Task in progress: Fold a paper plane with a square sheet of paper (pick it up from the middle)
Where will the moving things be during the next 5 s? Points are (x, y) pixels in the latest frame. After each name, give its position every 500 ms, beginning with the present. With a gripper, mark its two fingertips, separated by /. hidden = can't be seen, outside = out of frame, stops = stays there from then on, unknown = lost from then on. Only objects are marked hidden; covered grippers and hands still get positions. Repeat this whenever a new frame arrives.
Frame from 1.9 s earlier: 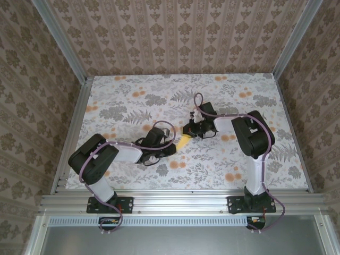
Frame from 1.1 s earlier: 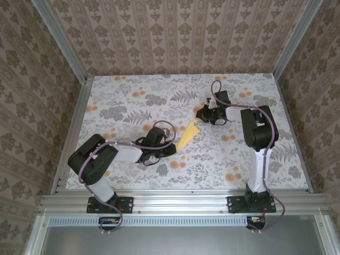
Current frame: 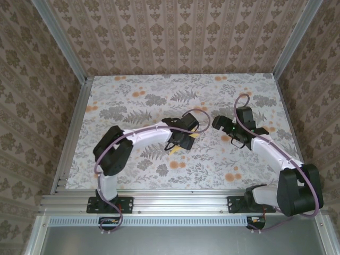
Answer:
yellow paper plane: (186, 137) (186, 137) (183, 137) (181, 136) (181, 136) (182, 136) (181, 136) (176, 137) stops
robot's left gripper: (175, 138)/(187, 144) (177, 138)/(188, 144) (178, 139)/(184, 141) (176, 135)/(184, 137) (175, 135)/(185, 139) (178, 135)/(183, 137) (177, 134)/(178, 134) (167, 135)/(168, 135) stops
robot's right gripper: (215, 123)/(230, 130) (217, 123)/(231, 132) (214, 124)/(228, 133) (212, 124)/(225, 133) (212, 124)/(225, 133) (212, 124)/(224, 133) (211, 124)/(224, 133) (194, 134)/(208, 140) (175, 140)/(185, 143) (172, 141)/(182, 144) (168, 142)/(177, 145)

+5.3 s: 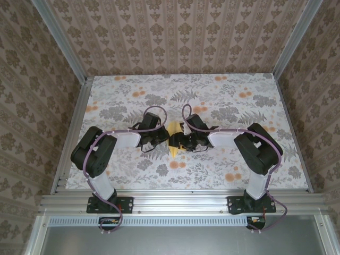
yellow paper plane: (174, 137) (174, 137) (174, 137) (174, 137) (174, 137) (174, 137) (173, 136) (172, 136) (175, 125) (180, 113) (181, 117)
robot's left gripper: (167, 137)/(168, 136) (167, 136)/(169, 135) (167, 134)/(169, 133) (169, 134)/(170, 133) (169, 134)/(170, 133) (168, 135)/(169, 135) (168, 136)/(169, 135) (166, 137)/(167, 136) (146, 134)/(152, 128) (131, 136)/(141, 128) (130, 140)/(140, 132)
robot's right gripper: (169, 145)/(177, 148) (170, 148)/(177, 149) (170, 145)/(177, 146) (171, 145)/(178, 146) (174, 145)/(177, 145) (175, 144)/(178, 144) (176, 146)/(179, 146) (177, 146)/(177, 146) (182, 130)/(182, 130) (184, 121)/(185, 121) (184, 125)/(186, 125)

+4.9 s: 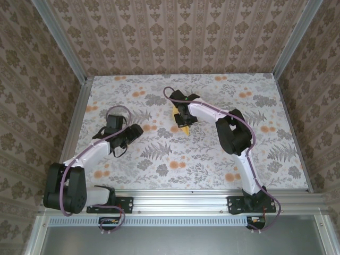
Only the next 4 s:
robot's left gripper: (130, 140)/(140, 132) (130, 140)/(140, 132) (127, 139)/(138, 131) (107, 129)/(124, 120) (90, 134)/(109, 127) (94, 131)/(114, 127) (99, 126)/(118, 124) (102, 122)/(120, 121) (102, 122)/(120, 120)
robot's right gripper: (184, 125)/(185, 124) (185, 125)/(185, 125) (181, 118)/(189, 116) (210, 94)/(231, 95) (243, 119)/(263, 125) (232, 117)/(251, 119) (229, 118)/(248, 119) stops

